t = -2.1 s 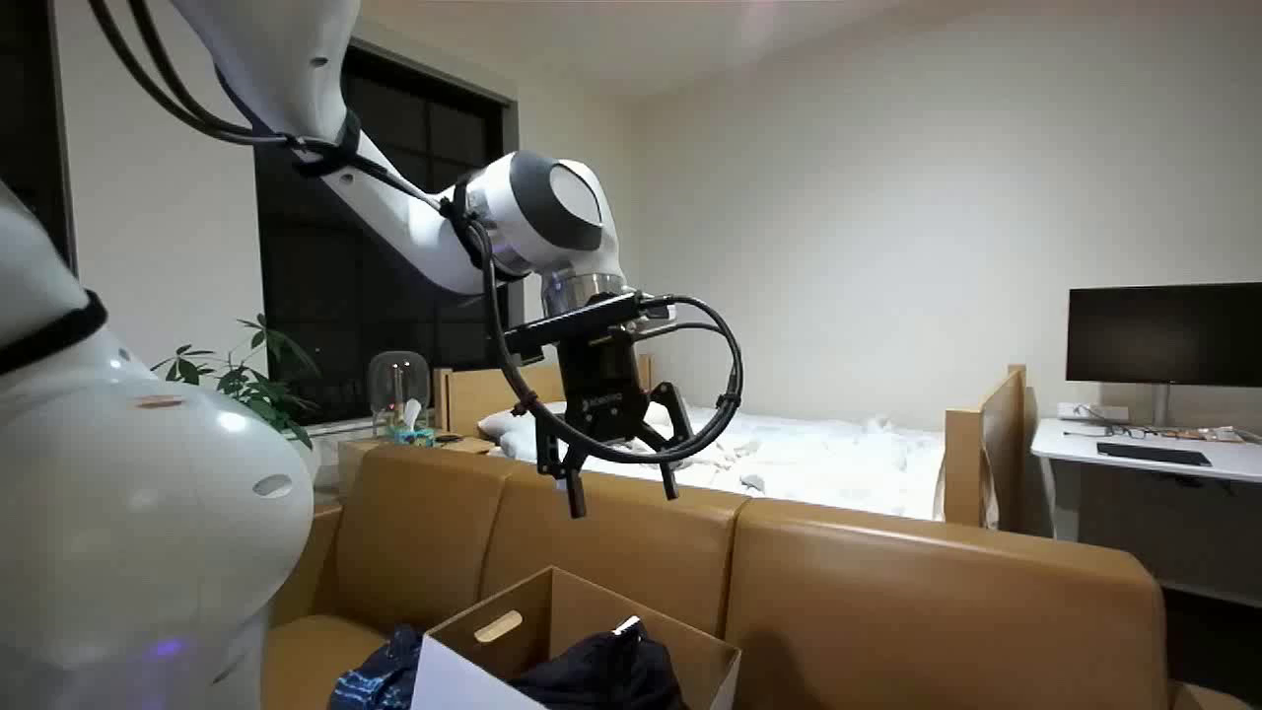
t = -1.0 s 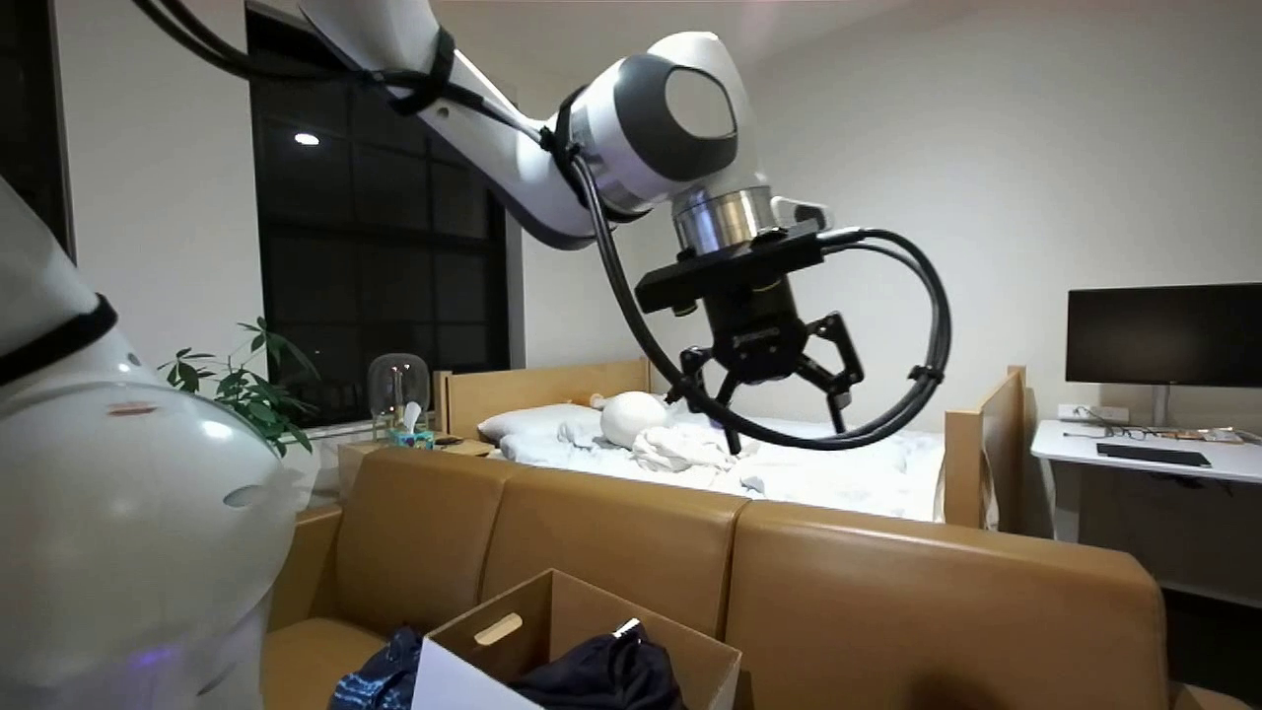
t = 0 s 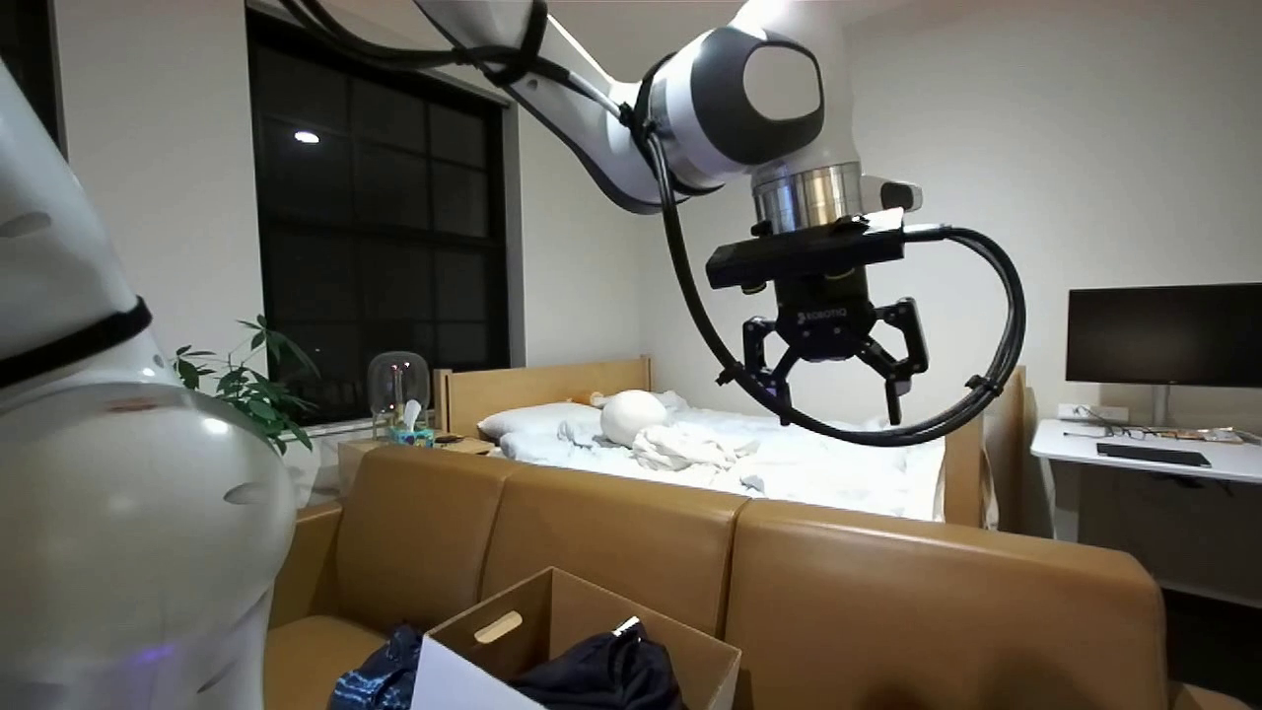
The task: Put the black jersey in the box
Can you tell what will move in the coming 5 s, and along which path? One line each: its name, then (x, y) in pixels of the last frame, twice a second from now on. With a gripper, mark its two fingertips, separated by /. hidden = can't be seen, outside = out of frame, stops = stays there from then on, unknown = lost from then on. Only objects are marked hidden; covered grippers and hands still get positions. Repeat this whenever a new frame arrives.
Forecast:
gripper: (892, 422)/(793, 424) (910, 465)/(834, 451) (1025, 537)/(944, 522) (1024, 532)/(944, 517) (993, 572)/(918, 552) (1026, 677)/(951, 647) outside outside outside outside outside

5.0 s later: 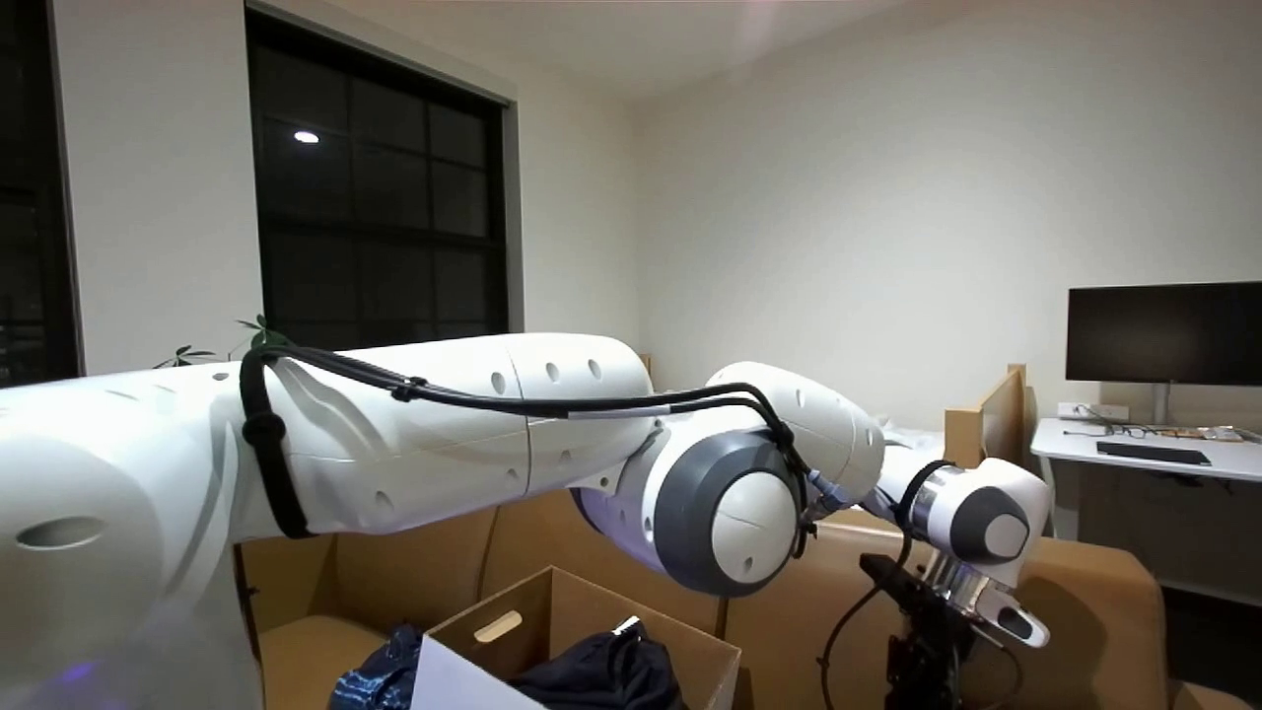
black jersey: hidden (1002, 673) (1033, 633) (1059, 581) (1085, 544) (1068, 502) (1000, 434) (906, 351) (897, 381) (836, 292) (724, 233)
gripper: outside (961, 670)/(955, 665) (1015, 540)/(1006, 539) (1036, 419)/(1026, 419) (1056, 359)/(1046, 361) (1043, 289)/(1033, 292) (967, 190)/(958, 193) (897, 103)/(888, 107) (886, 128)/(879, 132) (802, 40)/(795, 44) outside

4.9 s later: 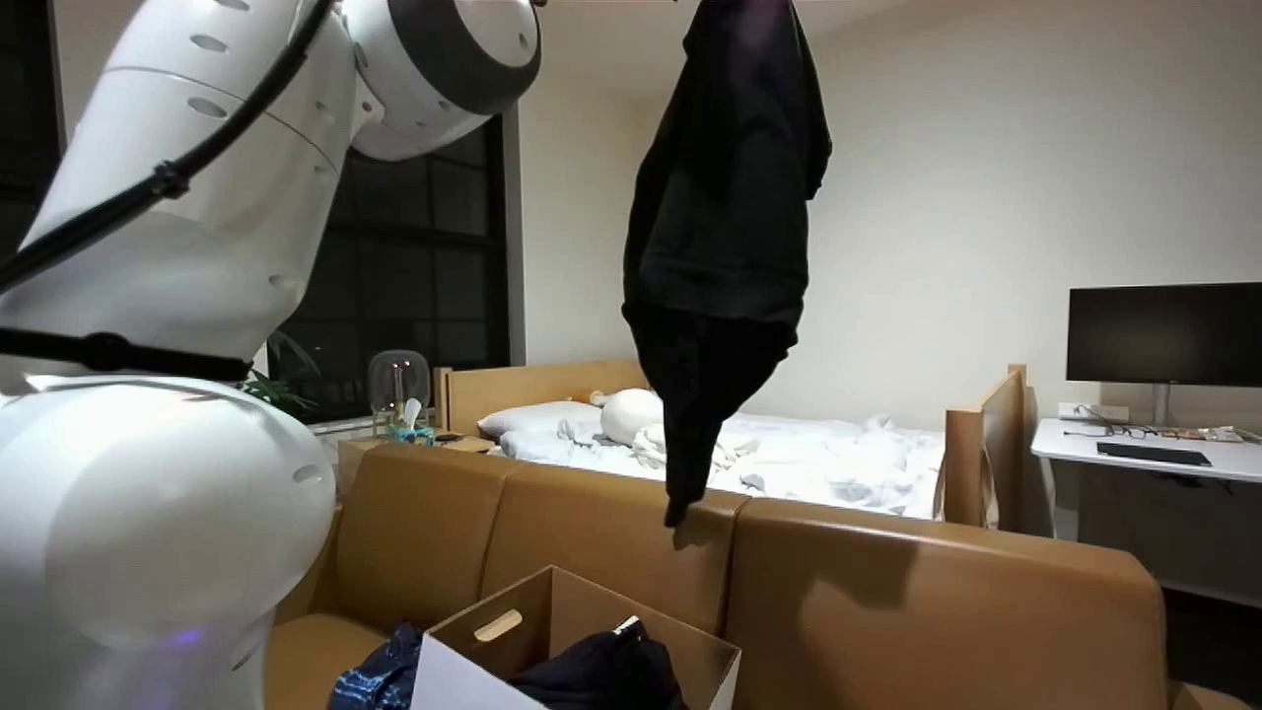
black jersey: (724, 229) (731, 265) (749, 331) (703, 387) (719, 464) (717, 504) (692, 545) (671, 571) (664, 580) (648, 600) (632, 623)
gripper: outside (723, 1)/(718, 7) (721, 85)/(715, 90) (703, 136)/(698, 139) (715, 247)/(708, 247) (728, 309)/(721, 309) (700, 361)/(693, 360) (637, 414)/(631, 412) (617, 433)/(611, 429) (584, 472)/(579, 468) (555, 531)/(551, 527)

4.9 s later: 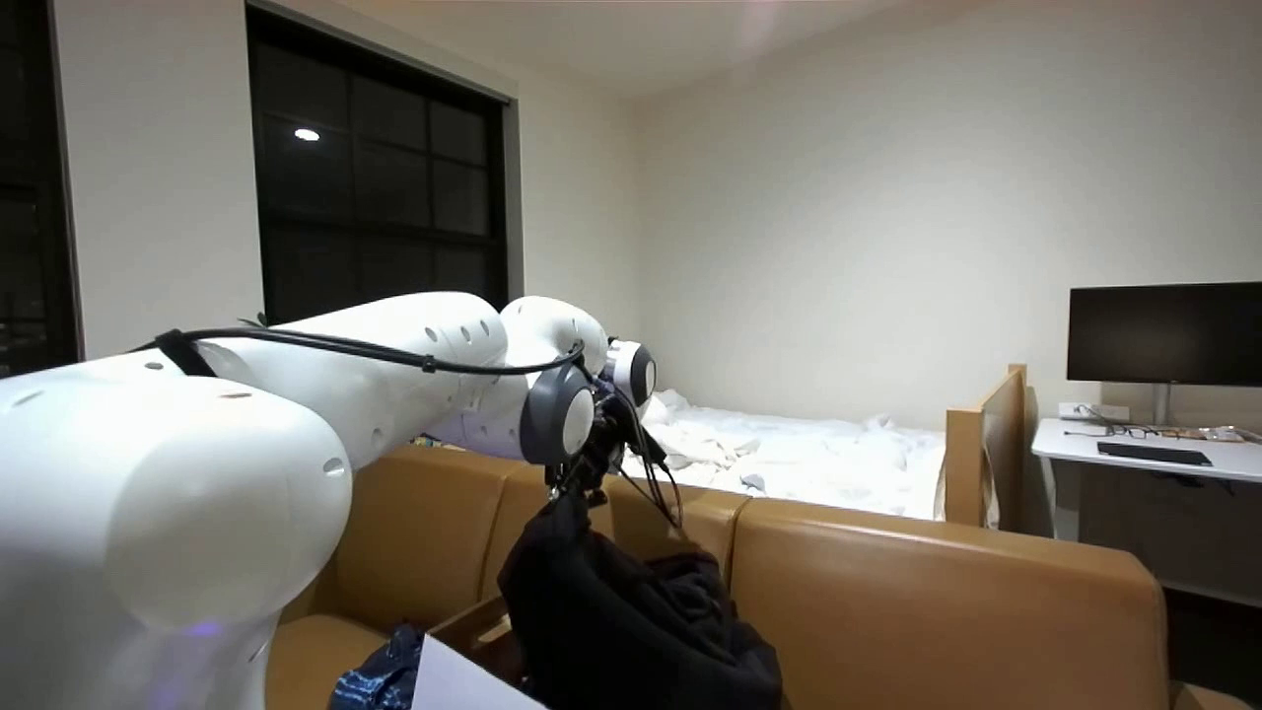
gripper: (553, 518)/(548, 514) (562, 545)/(557, 541) (576, 563)/(571, 561) (605, 585)/(600, 585) (616, 581)/(606, 581) (632, 561)/(602, 561) (669, 467)/(627, 473) (723, 380)/(680, 389) (808, 336)/(762, 347) (893, 349)/(837, 355) (947, 369)/(882, 368)

